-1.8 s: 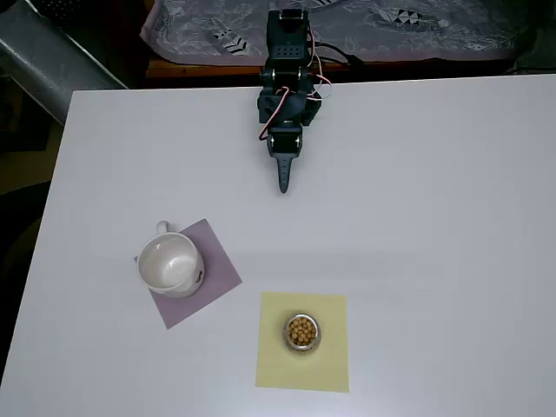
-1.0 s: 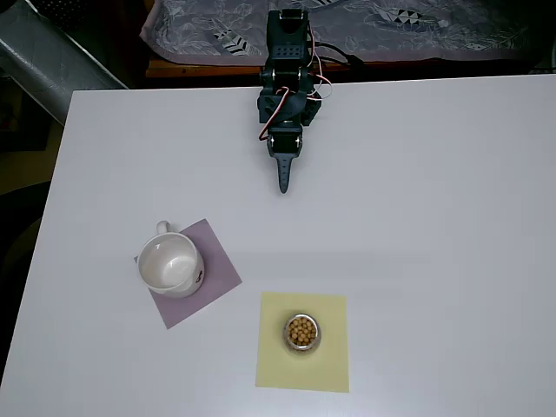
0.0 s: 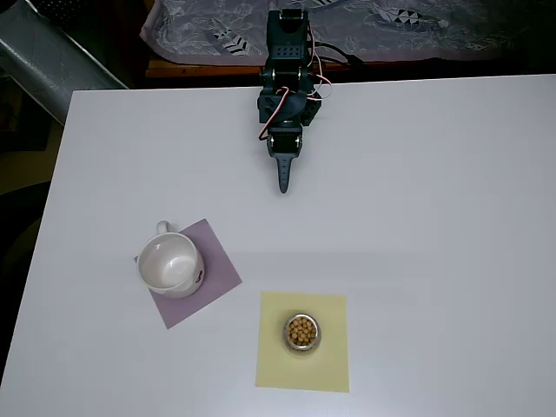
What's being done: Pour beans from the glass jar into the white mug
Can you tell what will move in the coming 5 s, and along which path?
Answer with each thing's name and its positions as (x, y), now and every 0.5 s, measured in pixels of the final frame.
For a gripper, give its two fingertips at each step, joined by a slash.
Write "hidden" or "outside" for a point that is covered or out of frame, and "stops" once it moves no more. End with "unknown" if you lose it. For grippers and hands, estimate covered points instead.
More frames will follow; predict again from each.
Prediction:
glass jar: (302, 333) (302, 333) (302, 333) (302, 333) (302, 333) (302, 333) (300, 332) (285, 315) (249, 262) (233, 261) (216, 269)
portion of tan beans: (301, 331) (301, 331) (301, 331) (301, 331) (301, 331) (301, 331) (299, 330) (280, 311) (241, 257) (224, 257) (207, 265)
gripper: (283, 197)/(283, 197) (283, 198)/(283, 200) (250, 187)/(302, 209) (243, 253)/(320, 266) (259, 299)/(335, 307) (276, 339)/(338, 341) (284, 351)/(323, 351) (273, 334)/(309, 336) (235, 271)/(262, 274) (233, 274)/(244, 279) (213, 285)/(221, 292)

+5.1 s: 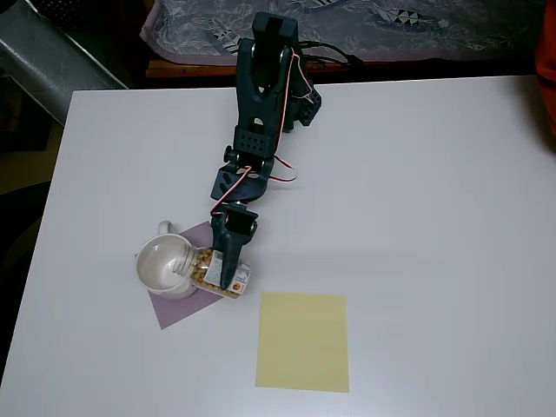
glass jar: (213, 271) (216, 269) (215, 268) (213, 268) (210, 269) (208, 270) (207, 270) (208, 270) (213, 272) (243, 283) (280, 296)
portion of tan beans: (203, 267) (206, 265) (204, 264) (200, 264) (195, 264) (186, 267) (176, 271) stops
gripper: (211, 285)/(219, 292) (216, 283)/(220, 289) (217, 282)/(216, 287) (217, 283)/(211, 288) (216, 286)/(202, 290) (216, 287)/(199, 291) (218, 287)/(197, 290) (218, 287)/(197, 291) (213, 284)/(215, 296) (238, 259)/(271, 266) (279, 287)/(315, 288)

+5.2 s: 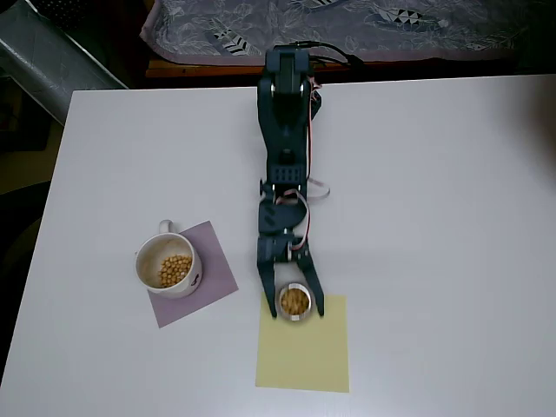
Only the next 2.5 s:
glass jar: (295, 301) (298, 311) (301, 321) (304, 331) stops
gripper: (279, 322)/(316, 323) (285, 349)/(329, 349) (280, 320)/(350, 320) (263, 234)/(284, 232) (274, 200)/(273, 204) (277, 196)/(277, 196)

